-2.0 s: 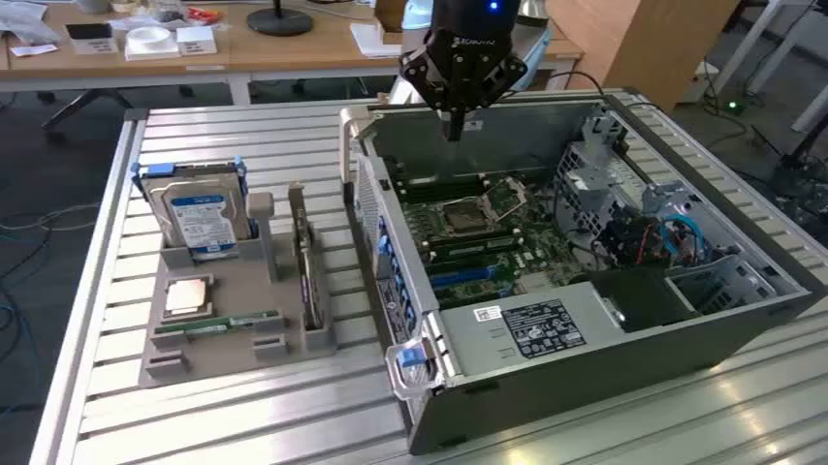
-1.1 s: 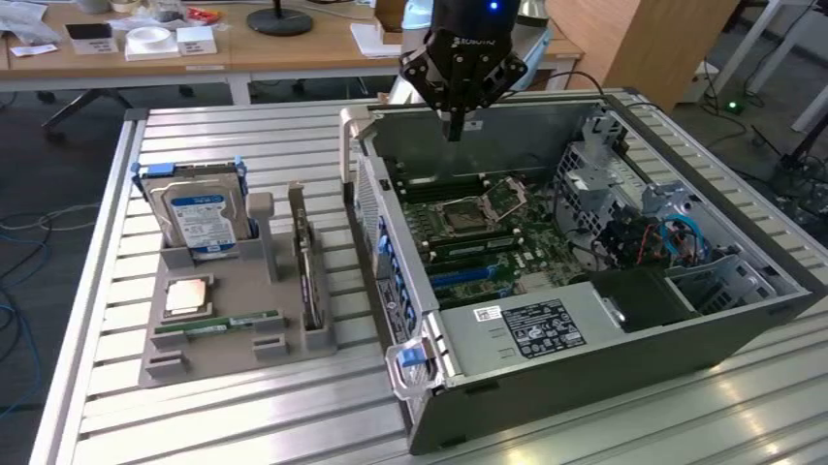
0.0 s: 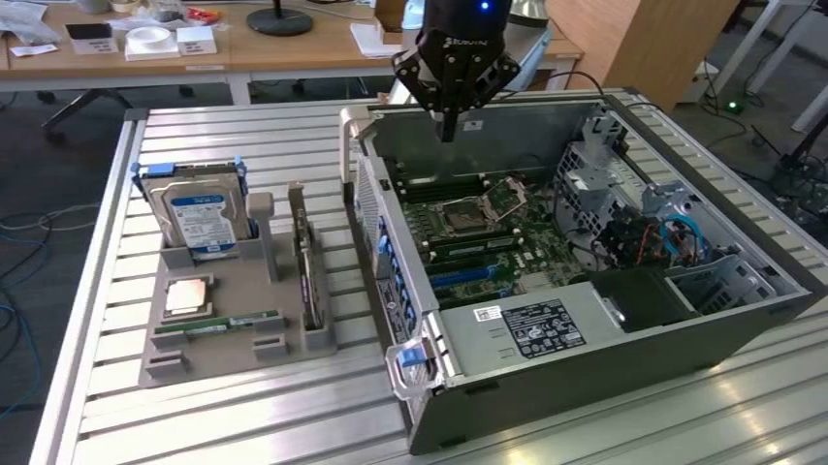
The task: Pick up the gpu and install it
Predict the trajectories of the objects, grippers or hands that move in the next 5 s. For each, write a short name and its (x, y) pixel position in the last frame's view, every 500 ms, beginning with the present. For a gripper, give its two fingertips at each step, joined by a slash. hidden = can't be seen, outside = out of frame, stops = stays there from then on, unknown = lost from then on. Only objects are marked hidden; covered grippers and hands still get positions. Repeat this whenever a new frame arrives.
gripper: (445, 139)/(449, 139) (439, 139)/(442, 139) (433, 140)/(437, 140) (428, 141)/(432, 141) (422, 141)/(426, 141) (416, 141)/(420, 141) (411, 141)/(414, 141) (405, 141)/(409, 141) (399, 142)/(403, 142) (393, 142)/(397, 142) (385, 142)/(389, 142)

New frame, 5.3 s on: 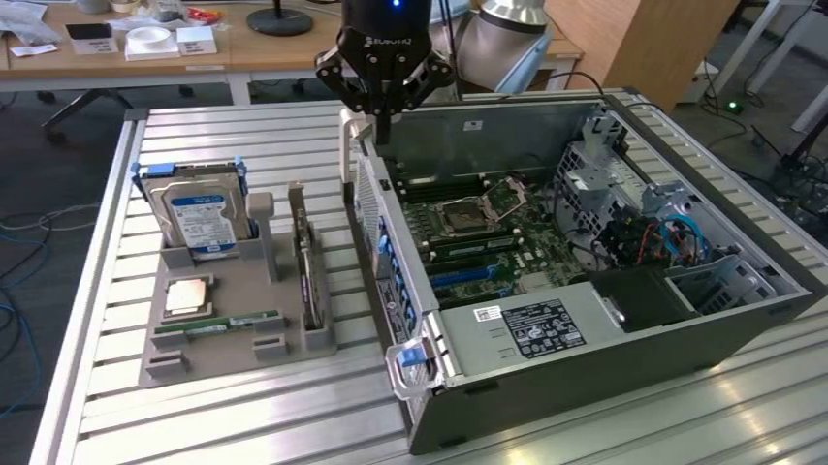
gripper: (380, 142)/(384, 142) (373, 142)/(377, 142) (366, 143)/(370, 143) (359, 143)/(363, 143) (352, 143)/(356, 143) (343, 143)/(347, 143) (334, 143)/(338, 143) (326, 144)/(330, 144) (318, 145)/(322, 145) (312, 145)/(316, 145) (305, 145)/(309, 145)

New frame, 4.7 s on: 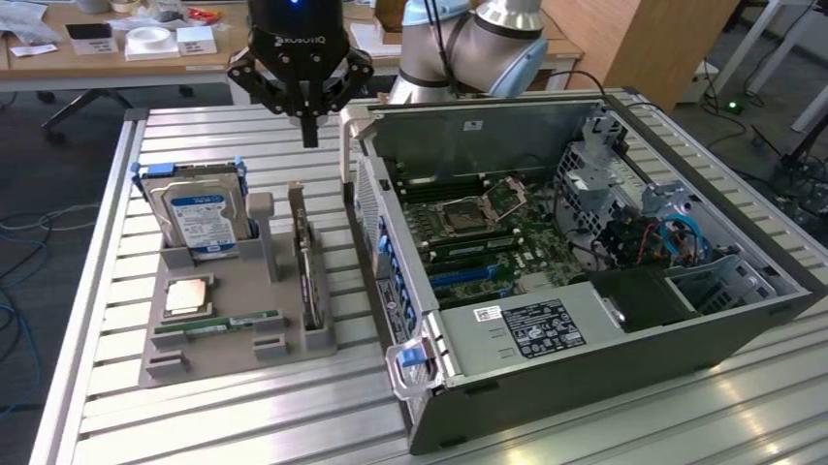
gripper: (309, 145)/(313, 145) (302, 145)/(306, 145) (294, 145)/(298, 145) (288, 146)/(292, 146) (285, 146)/(288, 146) (285, 149)/(288, 149) (285, 154)/(288, 154) (284, 159)/(288, 159) (283, 165)/(286, 165) (281, 170)/(285, 170) (280, 176)/(284, 176)

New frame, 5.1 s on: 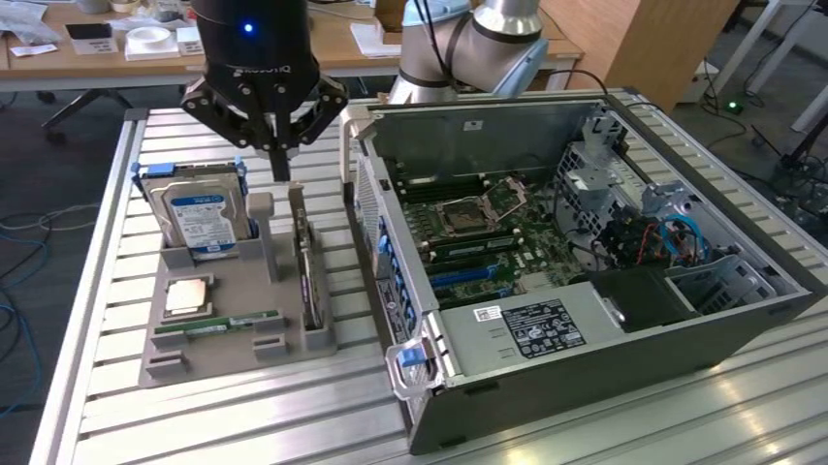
gripper: (279, 177)/(283, 177) (278, 181)/(282, 181) (277, 186)/(281, 186) (277, 189)/(281, 189) (276, 190)/(282, 190) (275, 190)/(282, 190) (274, 190)/(283, 190) (269, 190)/(288, 189) (265, 191)/(293, 189) stops

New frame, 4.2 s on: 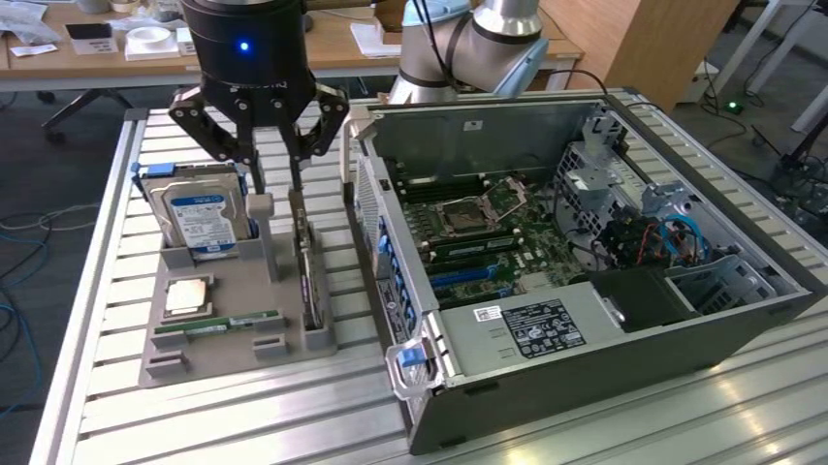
gripper: (263, 191)/(295, 189) (263, 193)/(295, 191) (263, 195)/(296, 193) (263, 197)/(296, 195) (264, 199)/(296, 197) (264, 203)/(296, 201) (264, 209)/(297, 206) (265, 214)/(298, 211) stops

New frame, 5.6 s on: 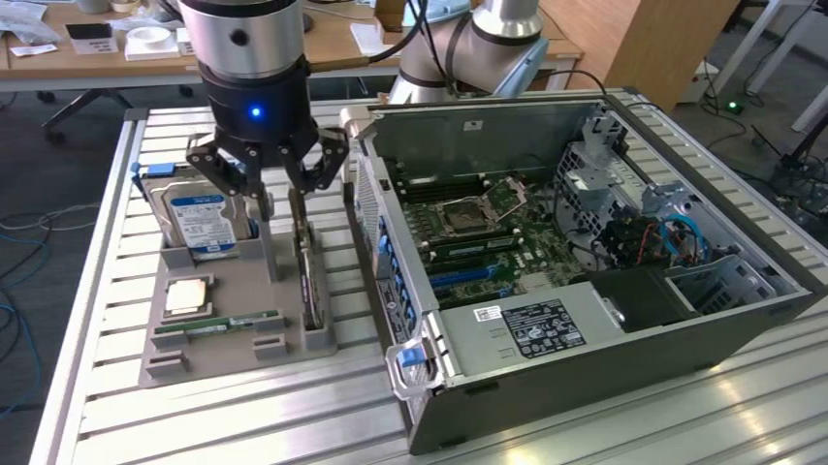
gripper: (268, 220)/(299, 217) (268, 221)/(299, 218) (268, 223)/(299, 220) (268, 225)/(299, 222) (268, 227)/(300, 225) (269, 232)/(300, 230) (269, 236)/(300, 234) (270, 239)/(301, 236) (271, 243)/(301, 240) (272, 248)/(303, 245) (272, 252)/(303, 249)

